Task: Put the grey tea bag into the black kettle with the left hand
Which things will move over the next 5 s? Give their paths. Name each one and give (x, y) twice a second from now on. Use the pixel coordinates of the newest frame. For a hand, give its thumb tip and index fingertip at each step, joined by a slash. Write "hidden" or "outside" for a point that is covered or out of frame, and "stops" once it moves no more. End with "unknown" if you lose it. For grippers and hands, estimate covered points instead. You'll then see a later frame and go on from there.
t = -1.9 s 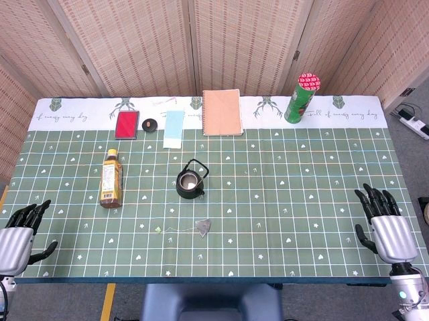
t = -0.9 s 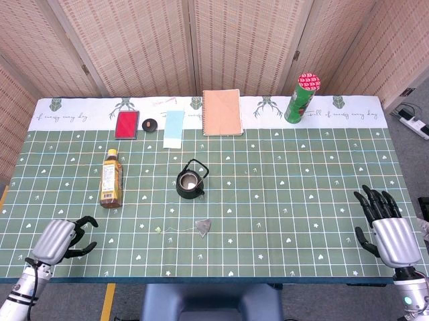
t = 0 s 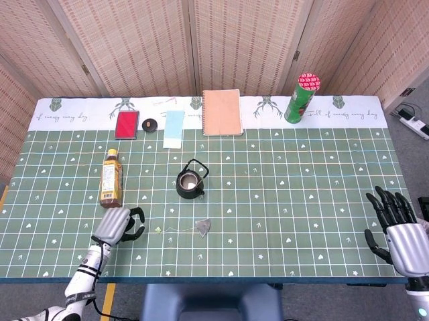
grey tea bag: (203, 227) (203, 227) (203, 227) (203, 227) (203, 227) (203, 227) (203, 227) (201, 227) (196, 227) (191, 224) (162, 199)
left robot hand: (143, 227)/(143, 222) (153, 232)/(153, 227) (161, 234)/(162, 229) (160, 234)/(162, 227) (160, 233)/(161, 227) (160, 233)/(160, 229) (159, 233)/(159, 229) (157, 232)/(157, 228) (150, 225)/(149, 222) (157, 211)/(156, 208) (168, 187)/(167, 184)
right robot hand: (367, 230)/(367, 194) (368, 230)/(369, 194) (369, 231)/(371, 195) (371, 231)/(373, 194) (373, 231)/(375, 194) (373, 233)/(374, 196) (373, 234)/(374, 197) (373, 234)/(374, 197) (381, 233)/(385, 196) (382, 235)/(386, 197) (379, 239)/(382, 201)

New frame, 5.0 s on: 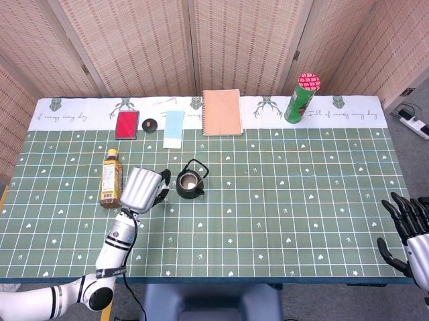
grey tea bag: (162, 199) (174, 197) (166, 192) (173, 191) (192, 192) (189, 179) stops
left robot hand: (168, 187)/(167, 184) (170, 176)/(169, 172) (174, 171)/(173, 167) (180, 173)/(178, 169) (185, 168)/(183, 165) (181, 161)/(180, 158) (179, 178)/(179, 174) (172, 208)/(172, 205) (166, 218)/(167, 216) (161, 216)/(168, 200) (163, 210)/(171, 184)

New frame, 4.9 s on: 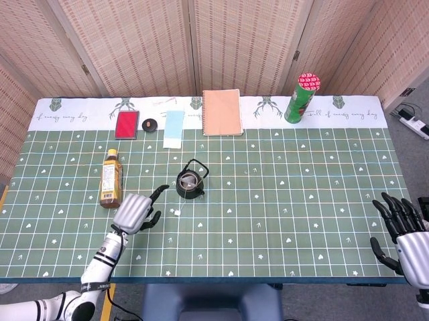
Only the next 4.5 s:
left robot hand: (160, 211)/(169, 186) (172, 203)/(182, 176) (187, 202)/(190, 178) (187, 202)/(192, 179) (180, 198)/(190, 177) (173, 201)/(185, 181) (177, 205)/(188, 185) (182, 201)/(190, 181) (160, 191)/(172, 165) (71, 229)/(72, 198)
right robot hand: (373, 238)/(373, 201) (376, 238)/(377, 201) (379, 241)/(381, 203) (381, 244)/(384, 206) (381, 244)/(384, 206) (379, 243)/(382, 205) (379, 243)/(382, 205) (379, 243)/(381, 205) (379, 242)/(381, 205) (370, 235)/(370, 198)

